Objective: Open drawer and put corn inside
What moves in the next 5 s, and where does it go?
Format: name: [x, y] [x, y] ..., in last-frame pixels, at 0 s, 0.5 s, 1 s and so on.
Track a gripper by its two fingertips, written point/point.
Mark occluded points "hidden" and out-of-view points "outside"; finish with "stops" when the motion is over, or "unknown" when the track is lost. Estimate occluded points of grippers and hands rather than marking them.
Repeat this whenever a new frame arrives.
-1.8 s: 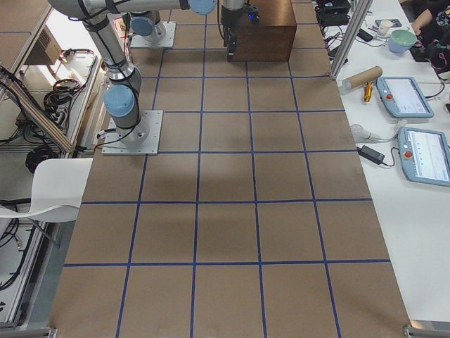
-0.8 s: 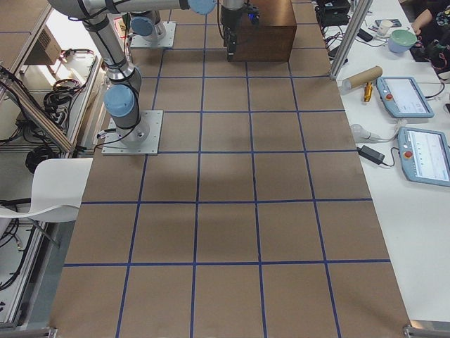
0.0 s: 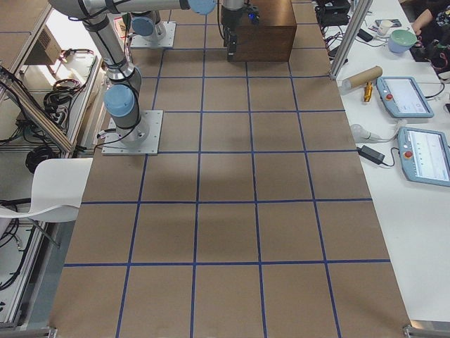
robot's left gripper: outside outside outside outside outside outside/[248, 1] [252, 0]/[253, 3] [255, 4]/[255, 6] [255, 7]/[255, 9] stops

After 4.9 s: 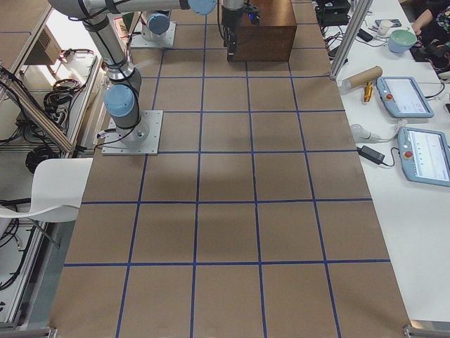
robot's left gripper: [255, 10]/[255, 12] [254, 10]/[254, 12] [253, 8]/[253, 10] [251, 6]/[252, 8] [250, 4]/[251, 6] [250, 3]/[251, 5] [248, 1]/[250, 3] outside/[249, 2] outside outside outside

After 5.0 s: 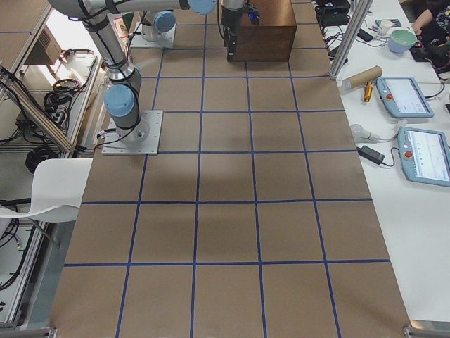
robot's left gripper: outside outside outside/[239, 5] [240, 3]/[239, 9] [240, 5]/[239, 11] [240, 7]/[239, 11] [240, 8]/[239, 9] [240, 7]/[240, 8] outside outside outside

